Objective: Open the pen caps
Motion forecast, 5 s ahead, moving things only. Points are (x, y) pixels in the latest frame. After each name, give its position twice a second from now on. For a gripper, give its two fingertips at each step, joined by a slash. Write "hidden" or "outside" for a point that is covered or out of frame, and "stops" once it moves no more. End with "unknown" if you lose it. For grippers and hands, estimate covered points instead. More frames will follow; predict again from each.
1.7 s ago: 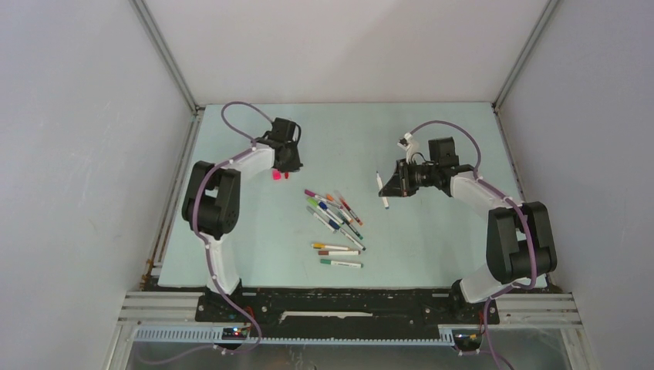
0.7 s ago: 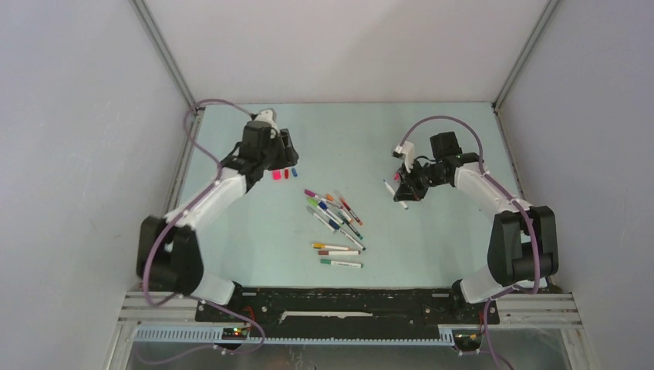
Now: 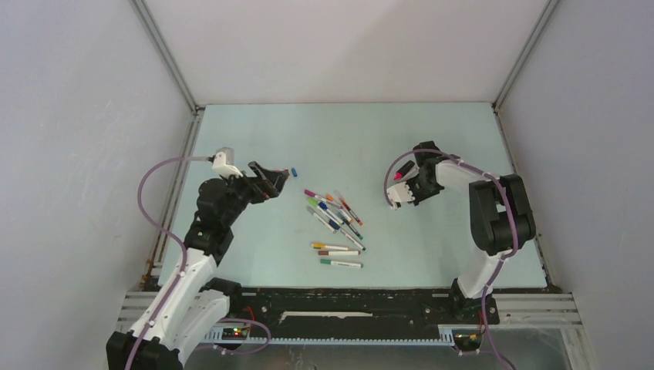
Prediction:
white marker with green tip: (341, 264) (341, 264) (341, 264) (341, 264) (341, 264) (341, 264) (342, 263) (342, 263) (342, 261) (350, 241) (362, 225)
green pen cap: (326, 262) (326, 262) (326, 262) (326, 262) (326, 262) (326, 262) (326, 263) (327, 267) (328, 267) (336, 249) (349, 237)
robot's left gripper: (266, 177)/(286, 172) (269, 178)/(289, 174) (287, 193)/(306, 193) (309, 216)/(331, 227) (340, 247)/(348, 259) (344, 255)/(349, 264) (342, 258)/(346, 266) (344, 261)/(346, 265) (345, 263)/(345, 263) (354, 249)/(354, 250) (367, 223)/(367, 223)
robot's right gripper: (423, 192)/(423, 191) (422, 184)/(417, 174) (408, 176)/(415, 150) (391, 195)/(398, 178) (396, 194)/(403, 178) (399, 194)/(405, 179) (400, 193)/(407, 179) (401, 192)/(407, 178) (402, 192)/(408, 178) (403, 197)/(407, 181) (388, 212)/(388, 192)

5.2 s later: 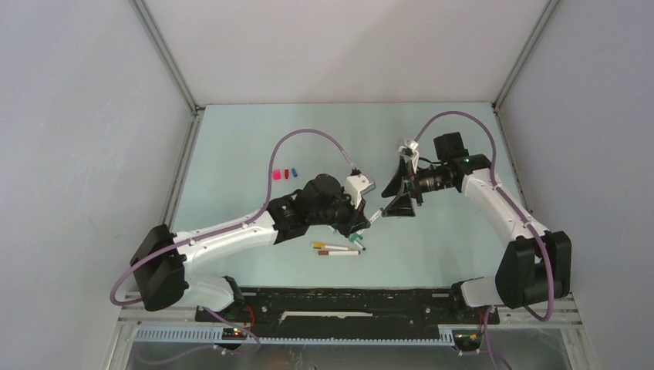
white marker with green tip: (367, 223) (366, 221) (367, 219) (370, 219) (372, 214) (374, 213) (390, 166) (396, 182) (406, 191) (418, 195) (420, 195)
robot's left gripper: (369, 224)/(369, 224) (370, 222)/(370, 222) (369, 218)/(369, 219) (354, 203)/(369, 217) (358, 221)/(368, 231) (367, 232)/(367, 232) (358, 237)/(358, 237) (334, 221)/(334, 221) (321, 204)/(321, 204) (317, 200)/(317, 200) (316, 200)/(316, 200)
robot's right gripper: (382, 213)/(381, 196) (374, 211)/(373, 203) (370, 211)/(370, 209) (372, 209)/(372, 209) (376, 203)/(376, 202) (376, 201)/(376, 201) (395, 151)/(395, 150) (399, 173)/(400, 173) (421, 181)/(422, 181) (427, 188)/(428, 189) (429, 181)/(437, 186)

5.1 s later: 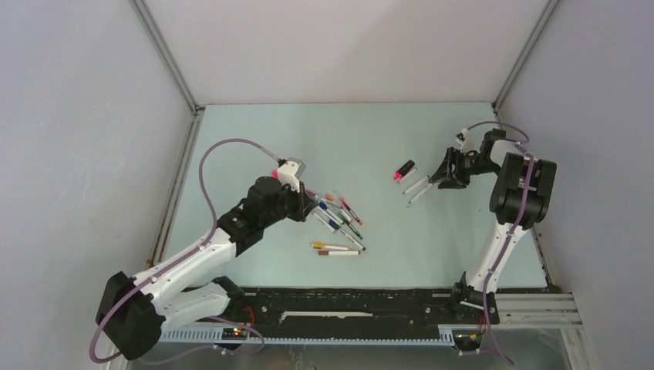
robot's left gripper: (315, 202)/(315, 202) (310, 183)/(310, 183) (307, 172)/(307, 172) (303, 174)/(306, 174) (297, 168)/(305, 168) (303, 184)/(314, 185) (288, 189)/(302, 189) (276, 189)/(291, 188) (276, 189)/(290, 188) (273, 188)/(288, 187) (276, 193)/(294, 192)
robot's right gripper: (430, 181)/(438, 186) (422, 170)/(431, 167) (418, 176)/(427, 172) (417, 176)/(426, 172) (414, 180)/(422, 174) (394, 214)/(394, 200) (358, 258)/(353, 244) (350, 259)/(347, 249) (350, 258)/(349, 254) stops

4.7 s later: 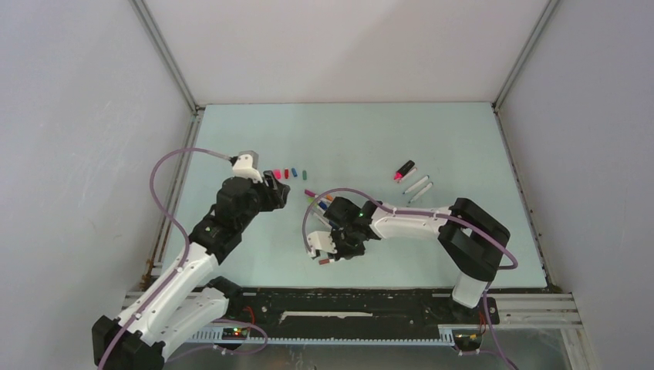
white marker with brown tip: (339, 258) (350, 253) (364, 236) (370, 227) (371, 222) (371, 213) (369, 190) (373, 181) (391, 172) (410, 164) (421, 177)
brown pen cap: (324, 262) (335, 256) (349, 238) (356, 229) (357, 224) (357, 217) (356, 199) (358, 194) hidden hidden hidden
robot's left gripper: (272, 188)/(287, 186) (288, 195)/(306, 195) (331, 211)/(344, 214) (357, 225)/(364, 229) (363, 231)/(363, 231) (359, 215)/(359, 215) (358, 196)/(358, 196) (362, 196)/(362, 196) (365, 197)/(365, 197) (355, 219)/(355, 219) (339, 205)/(339, 205)
robot's right gripper: (347, 257)/(346, 255) (358, 256)/(358, 254) (373, 233)/(373, 232) (379, 226)/(379, 224) (380, 225)/(380, 223) (386, 214)/(388, 195) (375, 191)/(379, 186) (365, 181)/(368, 182) (373, 182)/(373, 182) (409, 162)/(410, 163) (424, 182)/(425, 183)

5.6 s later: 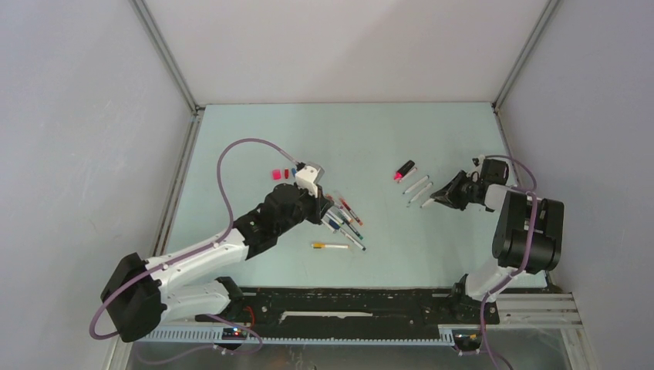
robot's left gripper: (331, 200)/(331, 200) (325, 199)/(325, 199) (325, 179)/(325, 179) (318, 174)/(318, 174) (316, 175)/(319, 175) (312, 171)/(317, 172) (267, 165)/(295, 166) (290, 190)/(313, 196) (276, 204)/(300, 203) (271, 199)/(294, 197) (268, 202)/(292, 200)
robot's right gripper: (433, 196)/(435, 198) (431, 193)/(437, 199) (428, 185)/(433, 190) (423, 182)/(427, 186) (423, 180)/(427, 183) (420, 175)/(425, 175) (414, 183)/(425, 164) (375, 240)/(369, 217) (349, 256)/(346, 240) (343, 253)/(342, 244) (343, 249)/(343, 248)

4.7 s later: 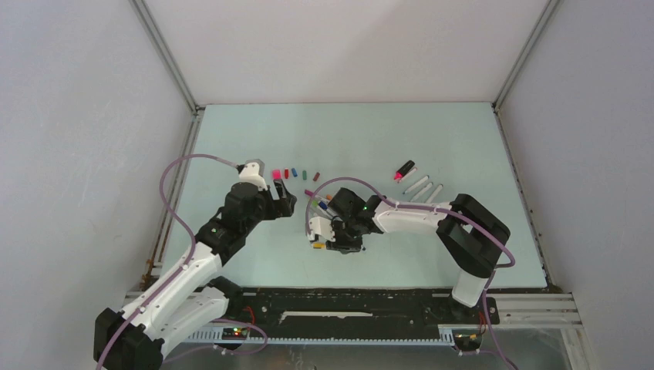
white marker with yellow cap: (330, 246) (330, 249) (338, 243) (351, 233) (358, 229) (360, 222) (359, 211) (359, 201) (358, 194) (358, 190) (360, 188)
robot's left gripper: (270, 199)/(294, 197) (268, 201)/(292, 199) (291, 199)/(311, 199) (325, 215)/(337, 212) (350, 226)/(355, 224) (350, 230)/(355, 230) (353, 232)/(353, 232) (351, 221)/(351, 221) (348, 202)/(348, 202) (352, 203)/(352, 203) (354, 200)/(354, 200)
robot's right gripper: (343, 252)/(342, 246) (343, 247)/(343, 247) (345, 244)/(345, 244) (370, 228)/(370, 228) (373, 225)/(373, 225) (374, 221)/(374, 221) (375, 223)/(375, 219) (383, 213)/(384, 194) (377, 194)/(378, 185) (360, 182)/(364, 188) (351, 190)/(352, 190)

